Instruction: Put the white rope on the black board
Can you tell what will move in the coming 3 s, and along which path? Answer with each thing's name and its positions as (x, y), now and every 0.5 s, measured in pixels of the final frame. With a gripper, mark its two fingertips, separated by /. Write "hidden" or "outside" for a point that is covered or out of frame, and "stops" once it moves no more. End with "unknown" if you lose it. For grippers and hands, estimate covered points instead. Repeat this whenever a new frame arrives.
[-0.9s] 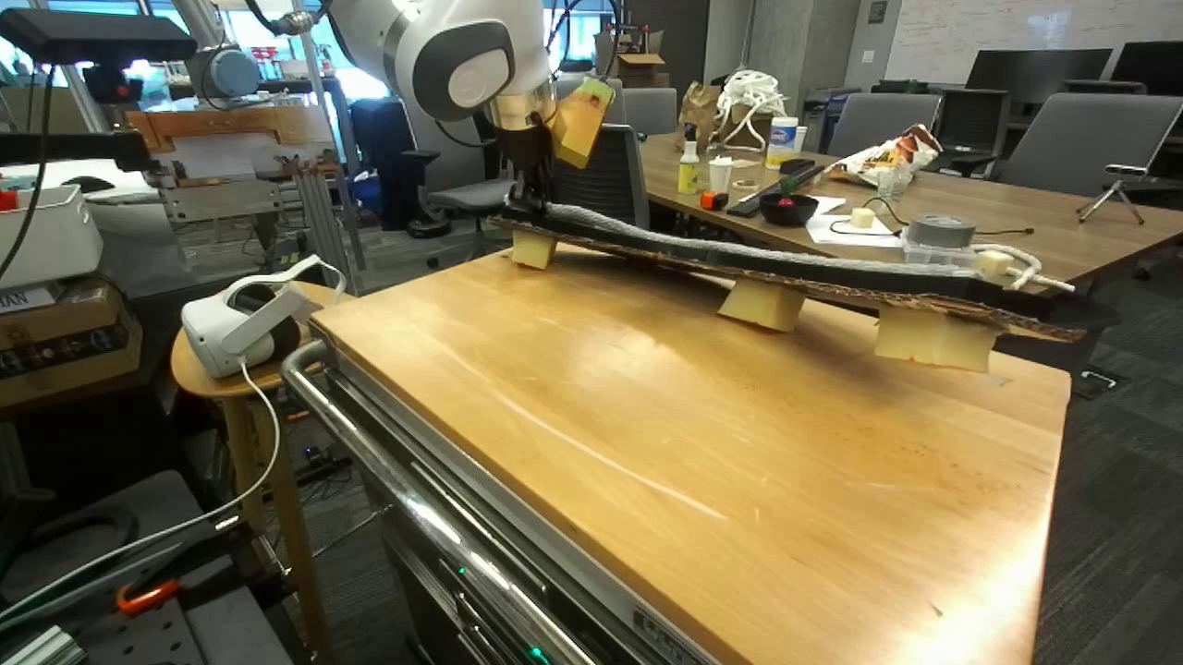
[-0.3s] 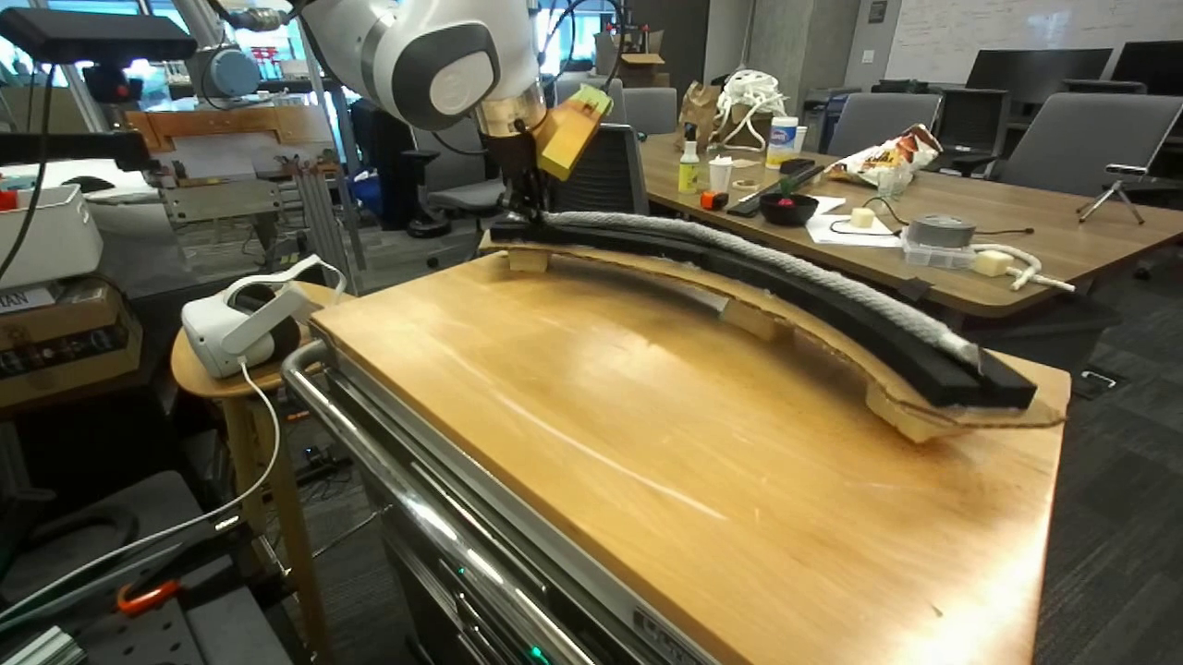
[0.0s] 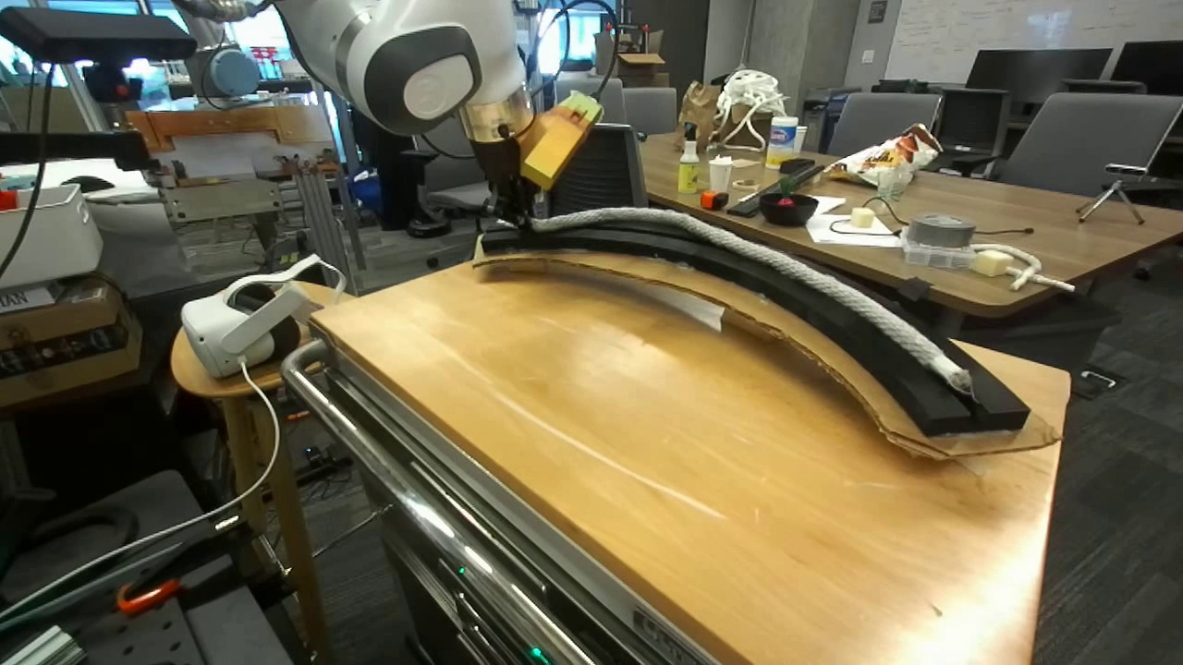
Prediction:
gripper: (527, 227)/(525, 231) (518, 230)/(515, 233) (509, 217)/(507, 221) (501, 215)/(497, 223) (528, 215)/(512, 252) (543, 180)/(522, 242) (569, 213)/(541, 283)

